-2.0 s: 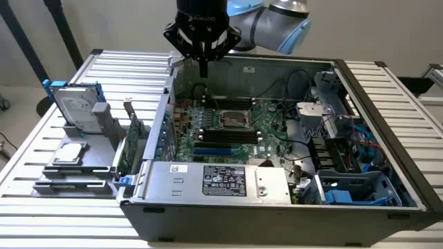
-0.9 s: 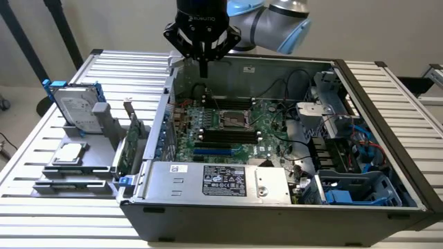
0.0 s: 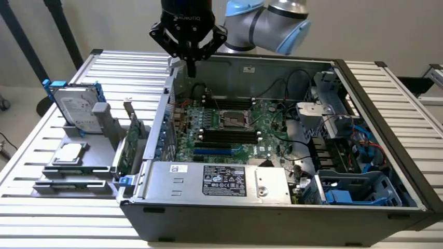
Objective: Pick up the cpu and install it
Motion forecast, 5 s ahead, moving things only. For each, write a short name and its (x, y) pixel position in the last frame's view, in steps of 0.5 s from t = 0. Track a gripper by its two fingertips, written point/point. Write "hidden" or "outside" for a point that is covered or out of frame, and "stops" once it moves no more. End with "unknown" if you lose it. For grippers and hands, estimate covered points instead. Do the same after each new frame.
gripper: (193, 75)/(193, 75) (182, 74)/(181, 74) (170, 74)/(170, 74) (158, 74)/(158, 74) (146, 74)/(146, 74) (134, 75)/(134, 75) (122, 76)/(122, 76) (111, 78)/(110, 78) (99, 79)/(99, 79) (87, 80)/(87, 80) (75, 82)/(75, 82)

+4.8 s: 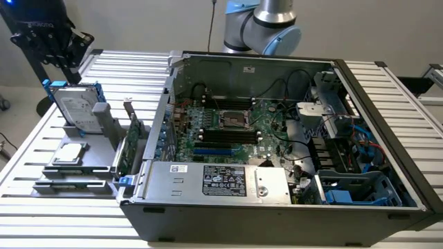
gripper: (80, 81)/(79, 81) (68, 82)/(68, 82) (56, 84)/(56, 84) (47, 85)/(46, 85) (47, 85)/(46, 85) (47, 85)/(46, 85) (47, 85)/(46, 85) (50, 85)/(43, 85) (55, 86)/(38, 85) (61, 89)/(35, 87) (62, 93)/(37, 92)

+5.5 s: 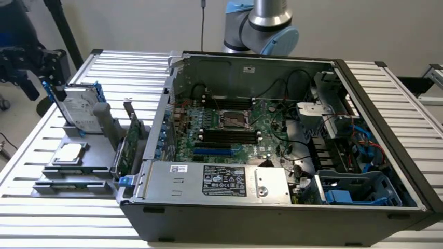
gripper: (64, 98)/(38, 97) (65, 102)/(39, 101) (66, 107)/(40, 106) (67, 111)/(41, 111) (68, 114)/(42, 115) (67, 117)/(41, 118) (67, 119)/(41, 121) (68, 122)/(43, 124) (70, 125)/(45, 127) (72, 128)/(47, 129) (73, 131)/(49, 132)

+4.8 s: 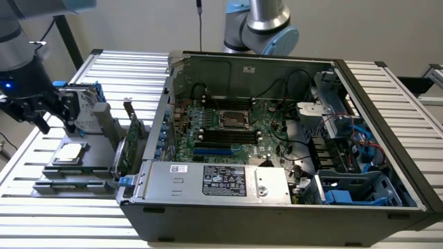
gripper: (73, 130)/(48, 131) (74, 133)/(50, 134) (75, 134)/(51, 135) (75, 135)/(51, 136) (74, 136)/(50, 137) (73, 138)/(49, 140) (74, 141)/(50, 143) (75, 145)/(52, 146) (77, 148)/(53, 149) stops

